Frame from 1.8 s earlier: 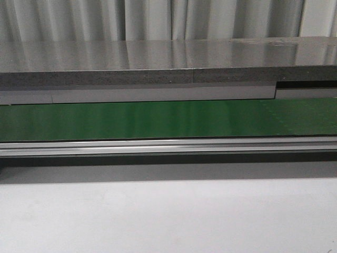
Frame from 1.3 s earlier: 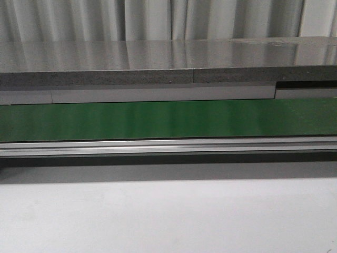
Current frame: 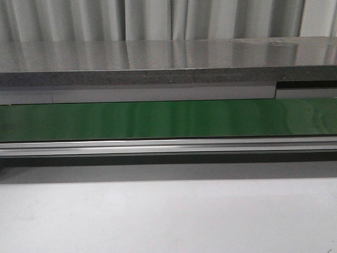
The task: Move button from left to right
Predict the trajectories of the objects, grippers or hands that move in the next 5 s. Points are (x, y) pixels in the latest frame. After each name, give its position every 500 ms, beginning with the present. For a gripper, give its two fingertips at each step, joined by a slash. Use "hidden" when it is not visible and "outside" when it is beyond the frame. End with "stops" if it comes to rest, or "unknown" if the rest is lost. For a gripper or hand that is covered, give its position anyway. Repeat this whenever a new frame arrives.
black push button with yellow cap: hidden hidden hidden (4, 108) (16, 111) (37, 112) (61, 111) (85, 111) (109, 110) (133, 110) (157, 109)

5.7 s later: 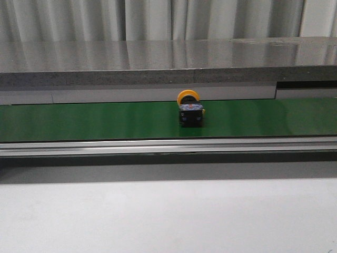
black push button with yellow cap: (191, 109) (215, 108) (239, 107) (264, 107) (281, 108) (298, 108) hidden hidden hidden hidden hidden
robot's right gripper: outside outside (290, 55)/(328, 59) (261, 86)/(293, 87) (267, 108)/(287, 108) (296, 92)/(316, 91) outside outside outside outside outside

